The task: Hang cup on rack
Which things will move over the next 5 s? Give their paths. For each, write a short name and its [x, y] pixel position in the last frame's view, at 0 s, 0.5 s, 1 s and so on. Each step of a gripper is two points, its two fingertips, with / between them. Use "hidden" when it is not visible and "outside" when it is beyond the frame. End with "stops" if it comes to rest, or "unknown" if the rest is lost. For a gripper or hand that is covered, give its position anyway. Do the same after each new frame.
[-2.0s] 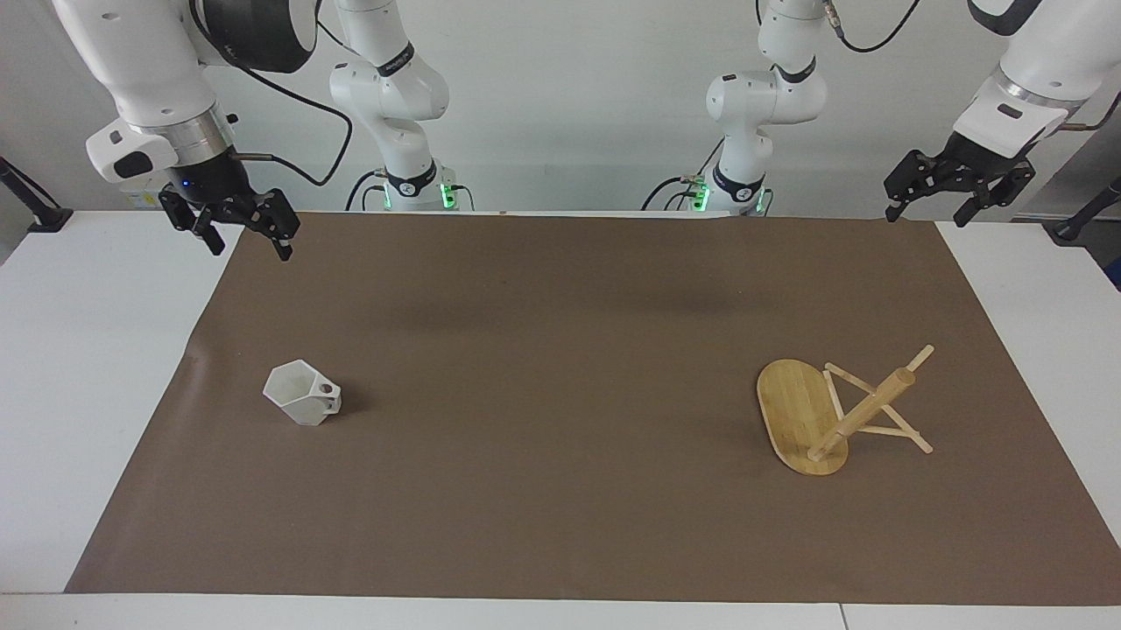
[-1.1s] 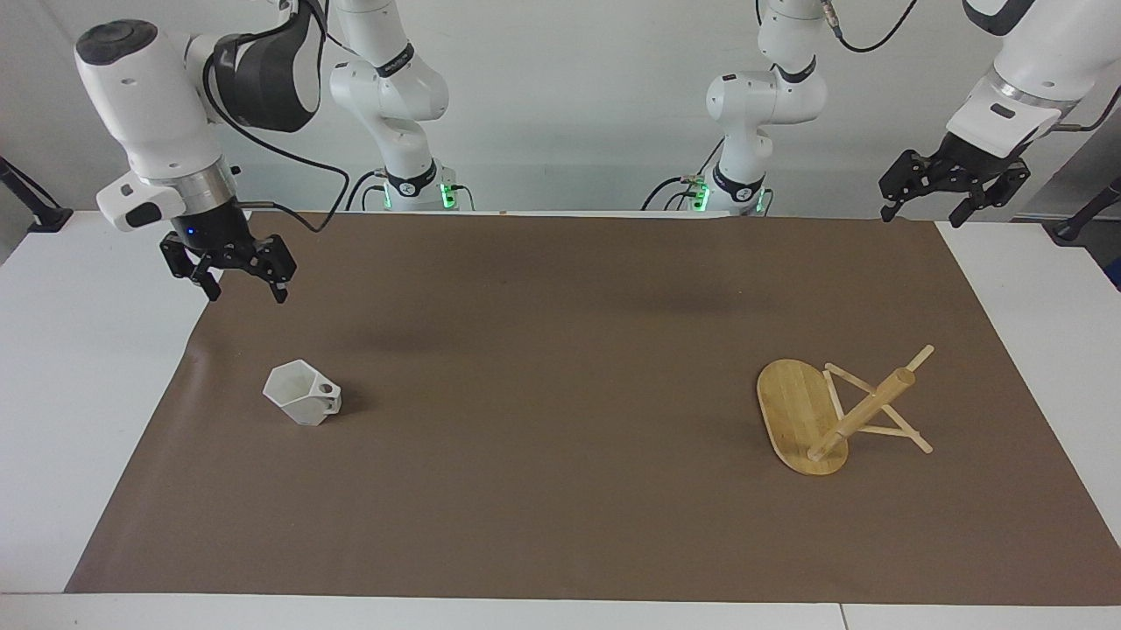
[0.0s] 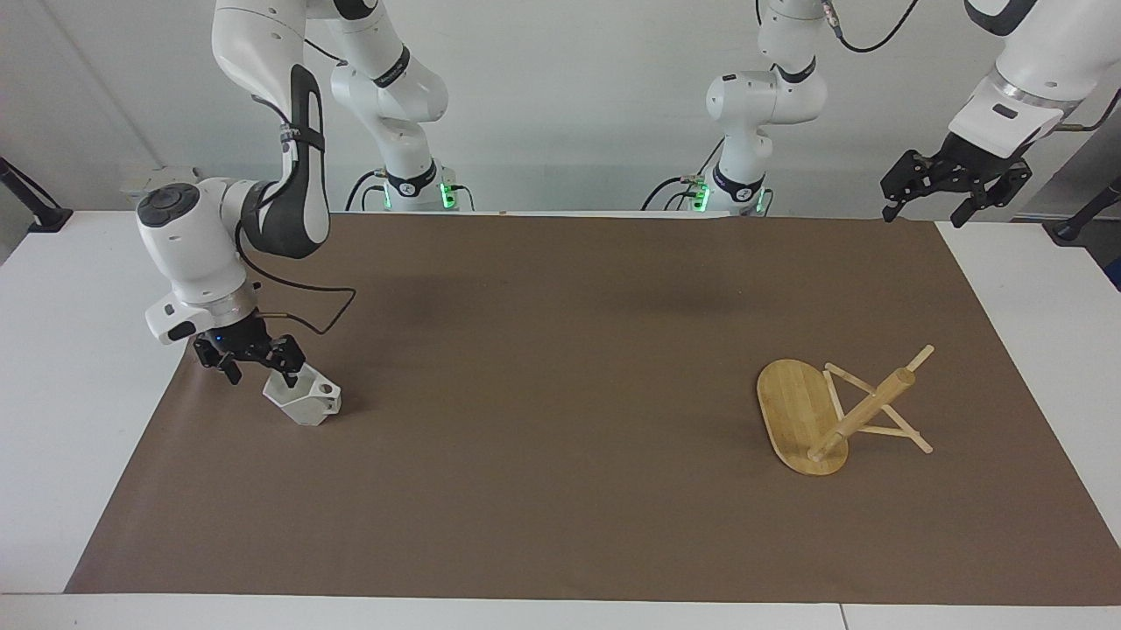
white hexagonal cup: [301, 392] [301, 392] [301, 392] [310, 390] [365, 380] [472, 354] [592, 304] [662, 271] [686, 257] stops
robot's left gripper: [891, 215]/[956, 219] [892, 215]/[956, 219] [891, 216]/[956, 219] [883, 215]/[948, 220] [883, 215]/[948, 220] [861, 226]/[924, 237] [832, 227]/[891, 256] [783, 230]/[826, 273] [746, 249]/[777, 296] [714, 257]/[736, 304] [691, 253]/[712, 299]
robot's right gripper: [238, 381]/[291, 384] [250, 386]/[291, 389] [268, 390]/[275, 391] [272, 390]/[275, 390] [318, 385]/[320, 384] [442, 359]/[444, 358] [572, 312]/[574, 310] [628, 287]/[630, 286] [653, 271]/[655, 269] stops

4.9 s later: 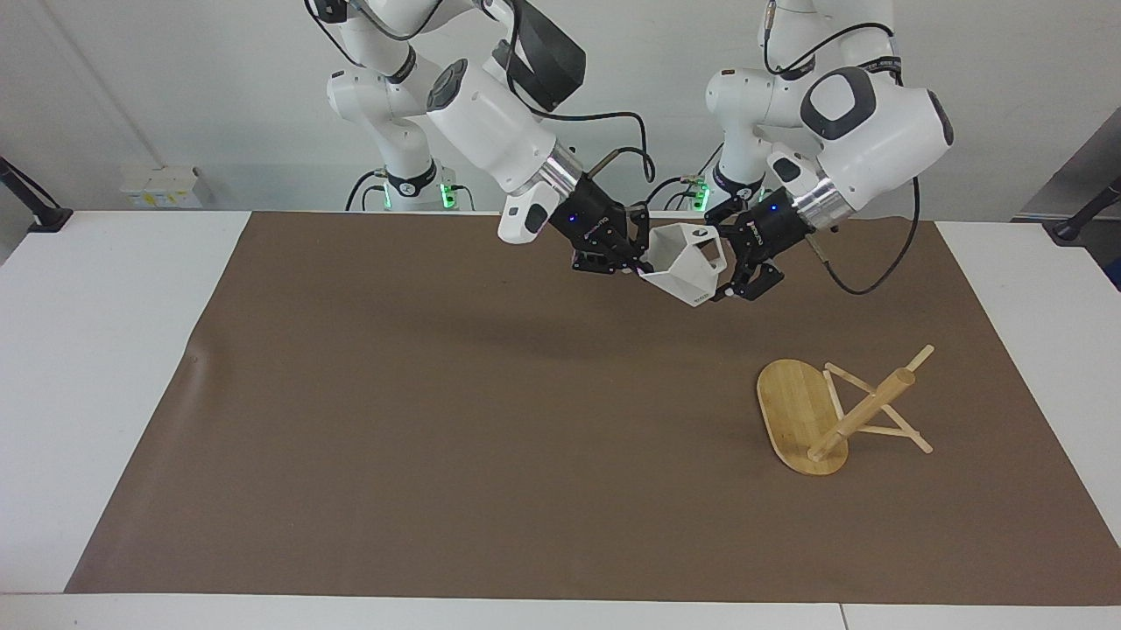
white hexagonal cup: [681, 263] [683, 263] [683, 263] [683, 263] [683, 263] [681, 265] [701, 280] [724, 306] [749, 327] [766, 348] [782, 369]
robot's left gripper: [692, 252]/[712, 298] [693, 259]/[718, 305] [682, 259]/[709, 304] [681, 268]/[701, 303] [681, 269]/[700, 302] [680, 270]/[699, 303] [698, 285]/[722, 317] [715, 306]/[746, 335] [734, 327]/[769, 352] [754, 340]/[791, 362] [760, 355]/[799, 375]
robot's right gripper: [648, 276]/[650, 275] [649, 276]/[651, 274] [649, 276]/[651, 274] [649, 276]/[651, 274] [649, 277]/[653, 274] [634, 283]/[671, 257] [587, 302]/[637, 270] [386, 317]/[447, 307] [254, 298]/[316, 305] [233, 250]/[297, 263] [205, 241]/[265, 248]

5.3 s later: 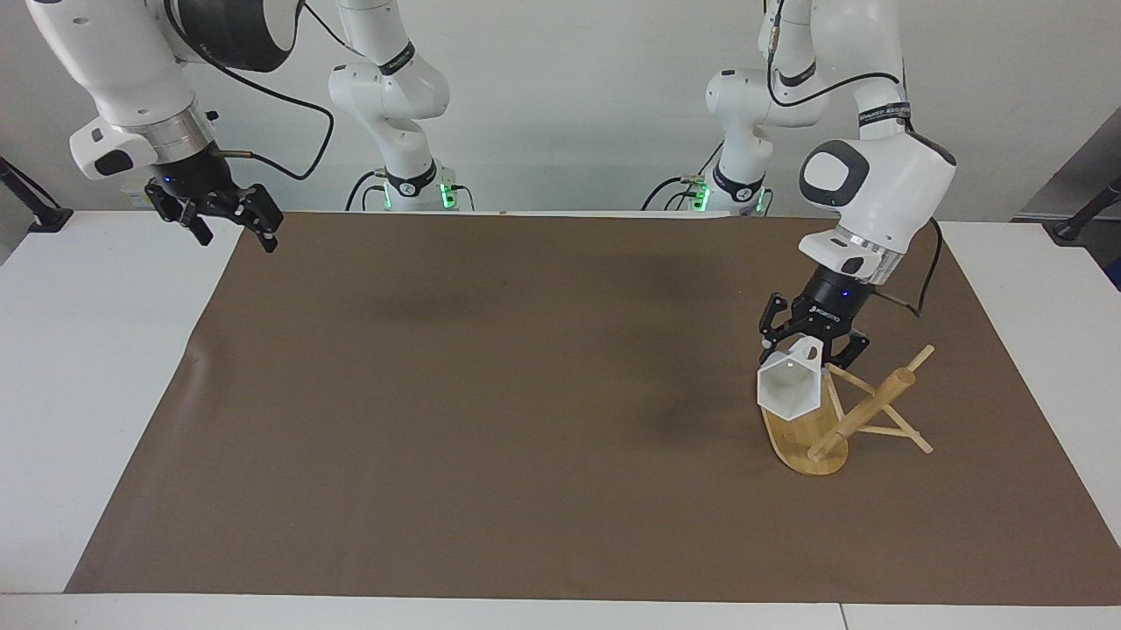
white hexagonal cup: [790, 380] [808, 389] [814, 392] [829, 401] stops
robot's left gripper: [766, 364]/[806, 383] [776, 372]/[816, 387] [779, 374]/[816, 386] [789, 382]/[825, 391] [803, 394]/[835, 398] [797, 387]/[842, 393] [808, 366]/[861, 375] [833, 295]/[894, 304] [858, 252]/[923, 260] [860, 235]/[925, 243] [864, 229]/[929, 236]

